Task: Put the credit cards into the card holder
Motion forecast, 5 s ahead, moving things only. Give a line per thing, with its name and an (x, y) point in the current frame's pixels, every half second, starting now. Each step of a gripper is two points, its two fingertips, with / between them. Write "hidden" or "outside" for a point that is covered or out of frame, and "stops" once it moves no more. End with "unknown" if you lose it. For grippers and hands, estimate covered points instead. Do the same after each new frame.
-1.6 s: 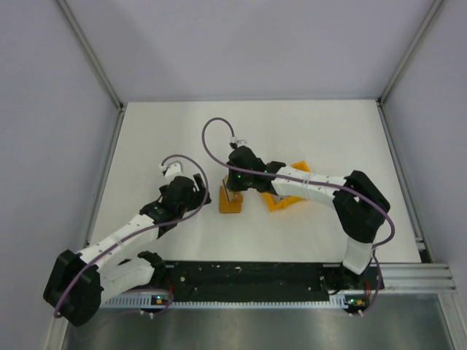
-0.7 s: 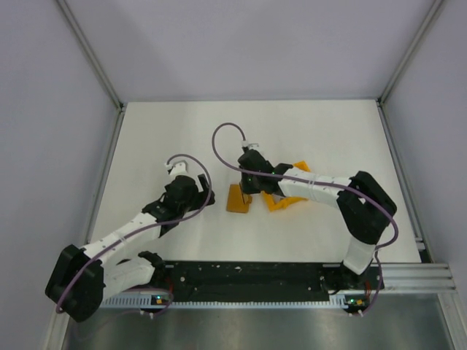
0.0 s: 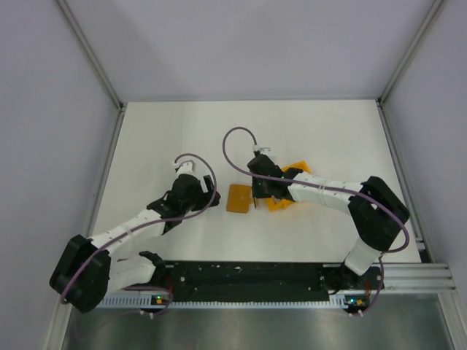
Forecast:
orange card holder: (239, 198) (237, 198) (236, 198) (233, 199) (226, 201) (220, 202) (215, 204) (213, 205) (210, 206) (207, 206) (205, 207)
gold credit card with black stripe: (256, 197) (254, 197) (252, 197) (247, 197) (238, 196) (228, 196) (223, 198) (220, 201) (219, 202) (216, 203) (214, 204)
robot's left gripper: (198, 200)/(218, 196) (208, 204)/(226, 201) (216, 201)/(231, 199) (217, 201)/(232, 199) (208, 194)/(223, 191) (200, 194)/(213, 189) (196, 199)/(212, 192) (201, 198)/(213, 193) (205, 196)/(209, 195) (198, 199)/(211, 193) (190, 212)/(206, 203)
robot's right gripper: (255, 192)/(255, 192) (256, 194)/(256, 194) (250, 195)/(250, 195) (246, 193)/(246, 193) (238, 191)/(238, 191) (224, 191)/(224, 191) (219, 196)/(219, 196) (217, 199)/(217, 199) (215, 200)/(215, 200) (212, 203)/(212, 203) (212, 202)/(212, 202)

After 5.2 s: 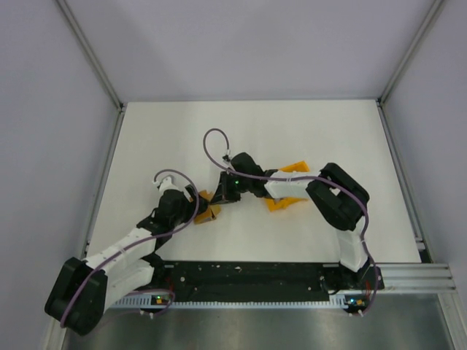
orange card holder: (204, 208) (207, 207) (211, 205) (212, 205) (211, 205) (209, 205) (209, 205) (209, 205) (208, 205) (209, 209) (214, 210)
gold credit card with black stripe: (214, 205) (217, 207) (221, 207) (222, 206) (221, 205) (220, 204) (217, 206) (215, 206) (216, 204) (224, 202) (224, 203)
robot's left gripper: (192, 211)/(208, 202) (197, 208)/(212, 200) (201, 206)/(217, 198) (202, 204)/(217, 196) (198, 206)/(213, 197) (196, 204)/(213, 195) (197, 202)/(213, 193) (203, 198)/(208, 195) (202, 198)/(206, 196) (206, 201)/(208, 200) (211, 200)/(212, 200)
robot's right gripper: (210, 203)/(210, 203) (213, 205)/(213, 205) (217, 203)/(217, 203) (218, 202)/(218, 202) (218, 202)/(218, 202) (215, 201)/(215, 201) (214, 202)/(214, 202) (212, 204)/(212, 204) (215, 200)/(215, 200) (222, 197)/(222, 197) (223, 195)/(223, 195)

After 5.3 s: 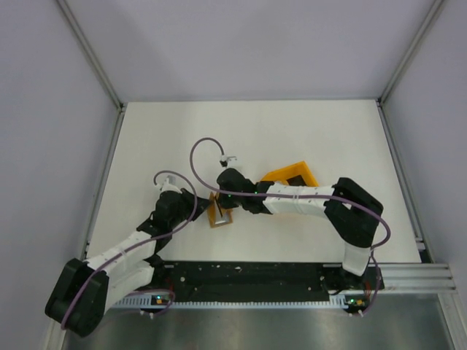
orange card holder: (219, 211) (218, 211) (215, 211) (212, 215) stops
gold credit card with black stripe: (223, 205) (231, 205) (234, 205) (234, 200) (231, 197) (227, 201) (231, 203) (234, 206) (233, 209) (227, 211) (223, 207)
robot's left gripper: (211, 202)/(211, 201) (207, 203)/(207, 203) (198, 207)/(199, 206) (191, 217)/(191, 217) (191, 217)/(191, 217) (193, 217)/(193, 217) (193, 217)/(193, 217) (192, 217)/(192, 217) (192, 217)/(192, 217) (194, 217)/(194, 217) (197, 215)/(197, 215)
robot's right gripper: (219, 200)/(219, 200) (228, 200)/(228, 200) (233, 200)/(233, 200) (233, 202)/(233, 202) (230, 194)/(230, 194) (223, 198)/(223, 198) (228, 199)/(228, 199) (232, 202)/(232, 202) (232, 206)/(232, 206) (223, 209)/(223, 209) (214, 209)/(214, 209)

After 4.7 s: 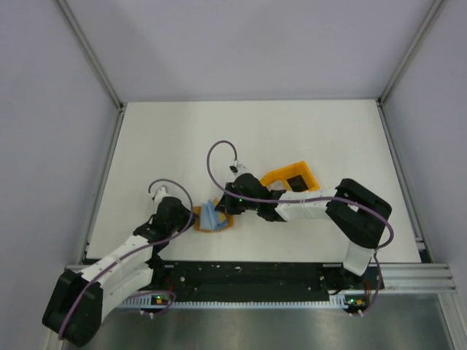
gold credit card with black stripe: (221, 210) (225, 205) (230, 204) (236, 205) (239, 207) (239, 209) (229, 209) (220, 211) (221, 214) (224, 212) (225, 212)
robot's left gripper: (196, 216)/(196, 216) (197, 215)/(197, 215) (197, 215)/(197, 215) (197, 215)/(197, 215) (197, 215)/(197, 215) (197, 215)/(197, 215) (197, 215)/(197, 215) (200, 214)/(200, 214) (200, 215)/(200, 214) (196, 216)/(205, 208) (199, 215)/(204, 210)
robot's right gripper: (216, 208)/(216, 208) (221, 202)/(221, 202) (229, 199)/(229, 199) (234, 201)/(234, 201) (236, 201)/(236, 201) (238, 204)/(238, 204) (225, 205)/(225, 205) (217, 208)/(217, 208) (219, 210)/(219, 210) stops

